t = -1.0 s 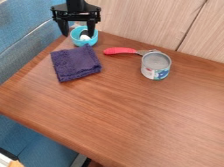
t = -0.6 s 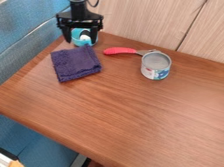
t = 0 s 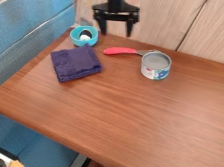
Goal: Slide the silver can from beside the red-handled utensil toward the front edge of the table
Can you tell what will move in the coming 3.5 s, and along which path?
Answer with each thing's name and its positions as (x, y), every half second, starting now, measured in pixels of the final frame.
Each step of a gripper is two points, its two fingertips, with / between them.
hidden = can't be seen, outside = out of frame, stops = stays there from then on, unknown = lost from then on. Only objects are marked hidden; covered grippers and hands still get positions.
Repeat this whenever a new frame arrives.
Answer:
silver can: (156, 66) (156, 66) (156, 66) (155, 66) (153, 72) (149, 82) (137, 96) (124, 110)
robot gripper: (104, 35)/(128, 37) (133, 40)/(157, 44) (145, 47)/(168, 52) (149, 57)/(172, 62) (147, 66)/(169, 73) (143, 72)/(166, 79) (133, 84)/(155, 93) (122, 95)/(144, 107)

